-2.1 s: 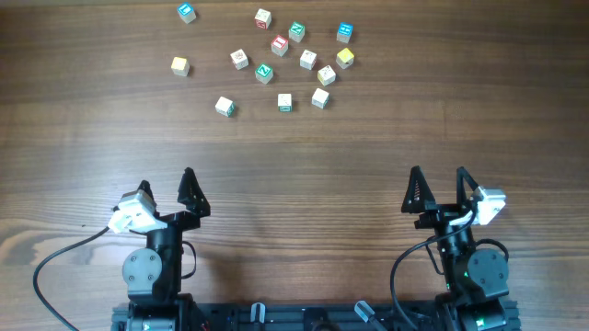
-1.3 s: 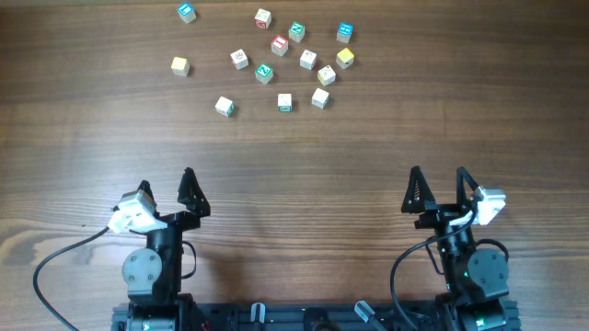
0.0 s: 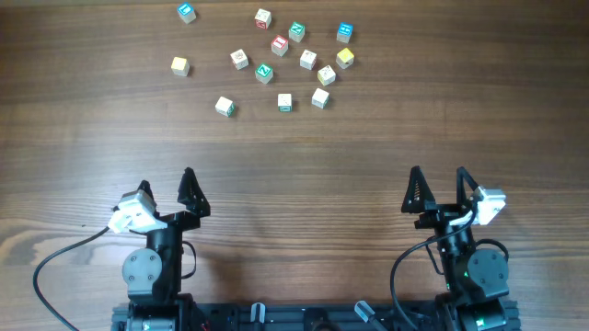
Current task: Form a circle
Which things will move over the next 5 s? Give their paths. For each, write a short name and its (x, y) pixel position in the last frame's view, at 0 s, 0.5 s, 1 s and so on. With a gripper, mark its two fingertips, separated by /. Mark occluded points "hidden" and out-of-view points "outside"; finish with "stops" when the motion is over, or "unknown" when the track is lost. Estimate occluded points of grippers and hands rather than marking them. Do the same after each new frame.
robot's right gripper: (415, 168)/(458, 168) (415, 168)/(458, 168) (415, 168)/(457, 168) (415, 168)/(458, 168) (415, 168)/(458, 168) (415, 168)/(458, 168) (415, 168)/(458, 168) (431, 142)/(491, 128) (355, 8)/(405, 4) (309, 71)/(347, 69) (313, 96)/(338, 101)

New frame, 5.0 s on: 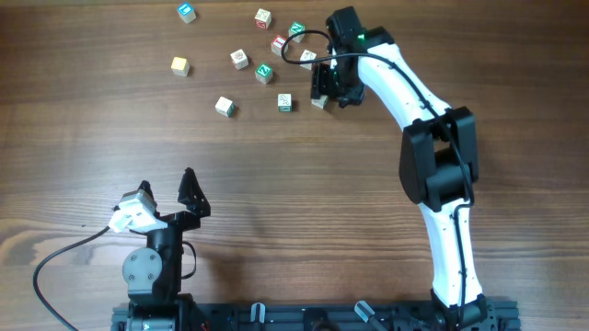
robot's right gripper: (313, 96)/(338, 101) (315, 93)/(332, 97) (312, 95)/(339, 98) (316, 95)/(333, 96) (316, 96)/(332, 97) (319, 99)/(333, 100) (312, 106)/(324, 106) (255, 163)/(264, 157) (262, 157)/(271, 149) (259, 155)/(271, 145) (265, 156)/(276, 147)

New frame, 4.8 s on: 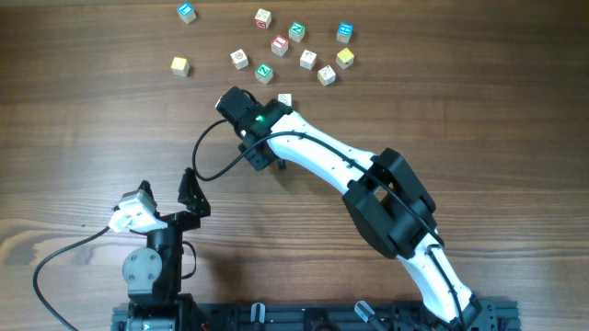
robot's right gripper: (262, 154)/(273, 145) (261, 155)/(274, 143) (263, 151)/(272, 142) (272, 147)/(282, 139) (274, 150)/(284, 141) (273, 149)/(284, 140) (274, 150)/(284, 141) (275, 150)/(284, 141) (256, 132)/(274, 116) (274, 59)/(310, 49) (273, 101)/(295, 95)

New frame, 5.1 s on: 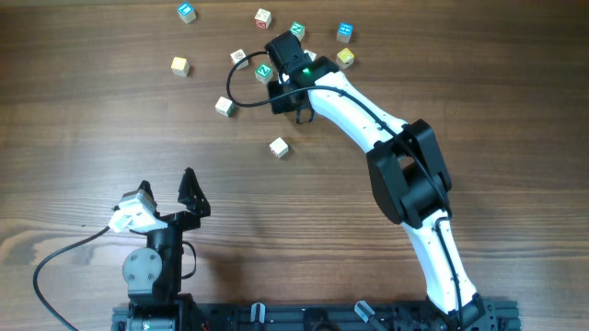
white block with green side: hidden hidden (299, 109) (308, 138) (300, 140) (300, 141) (301, 143) (303, 143) (298, 142) stops
robot's right gripper: (275, 101)/(293, 97) (284, 106)/(304, 103) (292, 103)/(303, 100) (302, 131)/(313, 130) (293, 131)/(305, 133) (296, 132)/(308, 133) (296, 136)/(314, 137) (296, 139)/(312, 141) (294, 136)/(306, 138) stops

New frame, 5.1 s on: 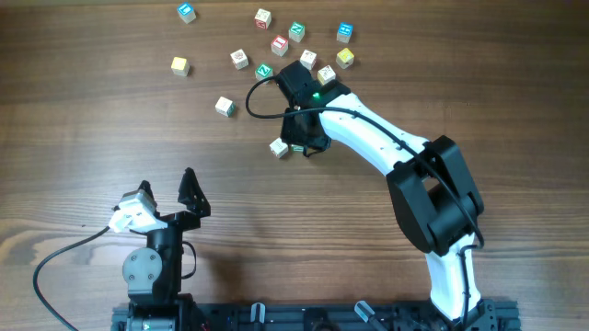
white block with yellow side: (327, 75) (327, 75) (327, 75) (327, 75) (327, 75) (327, 75) (327, 75) (327, 75) (329, 78) (331, 82) (334, 86)
robot's right gripper: (291, 137)/(307, 140) (288, 131)/(308, 135) (283, 139)/(307, 144) (280, 140)/(305, 146) (278, 139)/(304, 146) (284, 87)/(315, 91) (344, 29)/(388, 30) (319, 69)/(346, 69) (319, 72)/(339, 71) (320, 81)/(337, 80) (326, 78)/(337, 75)

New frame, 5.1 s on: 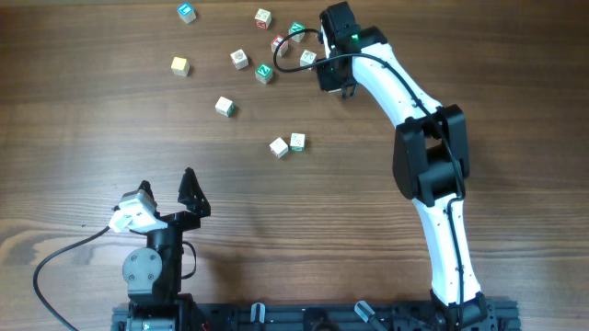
white block with yellow side: (334, 86) (340, 139) (323, 177) hidden hidden hidden hidden hidden hidden (312, 157) hidden
robot's right gripper: (329, 81)/(338, 79) (332, 136)/(343, 135) (317, 175)/(327, 173) (329, 160)/(340, 156) (307, 166)/(315, 161) (302, 172)/(313, 165) (305, 180)/(325, 168) (303, 169)/(317, 161) (314, 177)/(326, 170) (310, 169)/(320, 163) (308, 169)/(322, 162)

